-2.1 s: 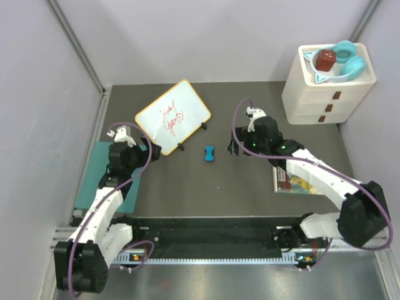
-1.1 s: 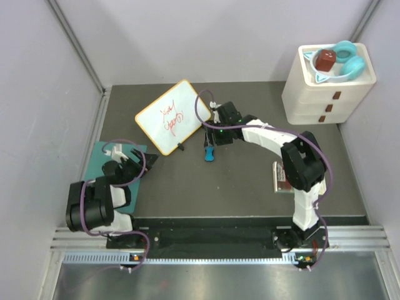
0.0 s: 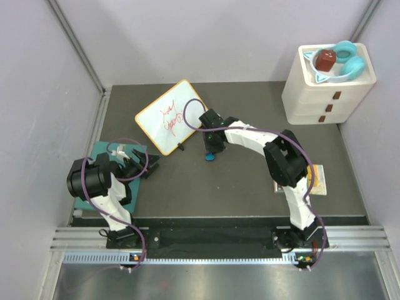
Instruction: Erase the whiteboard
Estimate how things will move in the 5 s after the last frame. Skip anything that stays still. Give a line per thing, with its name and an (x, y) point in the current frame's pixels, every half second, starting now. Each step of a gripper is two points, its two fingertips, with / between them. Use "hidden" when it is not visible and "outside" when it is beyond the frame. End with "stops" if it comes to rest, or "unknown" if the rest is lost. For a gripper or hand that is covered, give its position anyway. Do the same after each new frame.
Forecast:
blue eraser: (209, 152) (210, 152) (211, 152) (209, 149) (204, 145) (196, 140) (186, 131) (178, 123) (174, 125) (164, 122) (173, 118)
robot's left gripper: (158, 164)/(161, 155) (159, 163)/(161, 155) (159, 163)/(161, 154) (160, 161)/(162, 153) (161, 154)/(163, 150) (163, 151)/(165, 147) (164, 147)/(165, 145) (166, 148)/(167, 146) (169, 150)/(170, 148) stops
robot's right gripper: (208, 153)/(212, 153) (208, 153)/(212, 152) (211, 153)/(212, 152) (215, 155)/(216, 154) (205, 144)/(206, 144) (195, 137)/(196, 137) (189, 137)/(190, 137) (177, 123)/(178, 123) (175, 124)/(177, 124) (163, 125)/(164, 125) (174, 117)/(175, 117)

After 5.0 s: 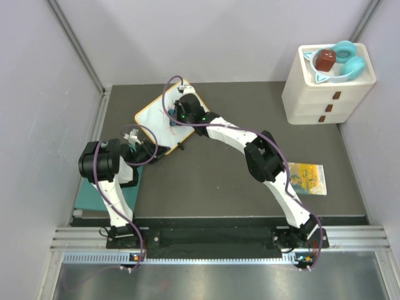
blue eraser: (173, 118) (189, 110) (184, 116) (171, 139) (175, 126) (189, 115) (181, 113) (164, 117) (168, 110) (175, 104) (174, 104)
robot's right gripper: (174, 117)/(175, 117) (189, 110)/(190, 110) (182, 116)/(183, 116) (170, 139)/(171, 139) (174, 125)/(175, 125) (191, 117)/(192, 117) (183, 113)/(184, 112) (160, 118)/(161, 118) (168, 110)/(169, 109) (175, 103)/(176, 103) (174, 103)/(175, 103)

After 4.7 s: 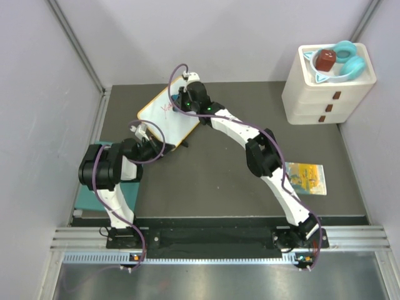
blue eraser: (176, 103) (172, 104) (167, 106) (180, 102) (175, 102) (164, 103) (177, 96) (177, 96) (170, 98) (175, 97) (188, 94)
robot's right gripper: (175, 103)/(176, 103) (172, 104)/(173, 103) (164, 108)/(165, 107) (181, 102)/(182, 102) (176, 101)/(177, 101) (163, 103)/(163, 103) (176, 95)/(177, 96) (176, 96)/(177, 96) (165, 100)/(166, 100) (170, 96)/(171, 96) (186, 94)/(187, 94)

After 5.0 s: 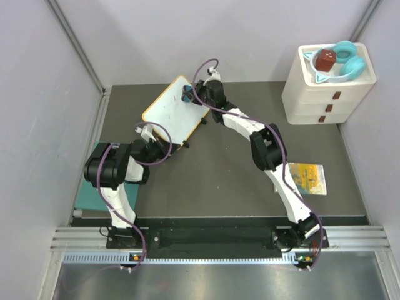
blue eraser: (188, 94) (178, 93) (175, 89) (176, 90) (180, 95) (179, 98) (177, 93) (178, 94) (177, 103) (162, 112) (168, 111)
robot's right gripper: (185, 94)/(186, 94) (171, 96)/(172, 96) (173, 89)/(174, 90) (175, 90)/(176, 90) (179, 96)/(180, 96) (179, 101)/(180, 101) (175, 91)/(176, 91) (176, 93)/(177, 93) (176, 104)/(176, 104) (160, 112)/(161, 112) (168, 114)/(169, 114)

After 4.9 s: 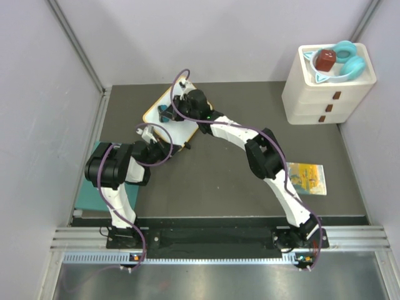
blue eraser: (163, 114) (183, 105) (187, 98) (181, 93) (177, 89) (183, 89) (175, 98) (170, 105) (200, 103) (212, 100) (219, 112)
robot's right gripper: (164, 114)/(165, 114) (191, 108)/(192, 108) (188, 97)/(188, 97) (173, 95)/(174, 95) (177, 88)/(178, 88) (182, 88)/(183, 88) (174, 98)/(175, 98) (166, 109)/(166, 109) (198, 101)/(198, 101) (211, 109)/(212, 109) (220, 114)/(220, 115)

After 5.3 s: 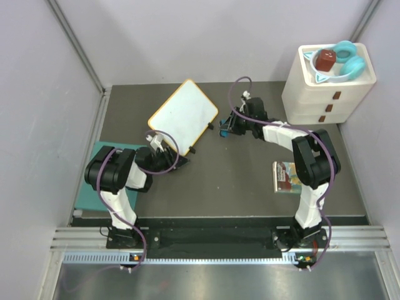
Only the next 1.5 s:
robot's left gripper: (186, 161)/(189, 159) (179, 163)/(189, 161) (169, 162)/(180, 159) (158, 158)/(173, 152)
robot's right gripper: (221, 127)/(225, 129) (220, 133)/(225, 135) (230, 138)/(247, 141) (266, 144)/(287, 147)

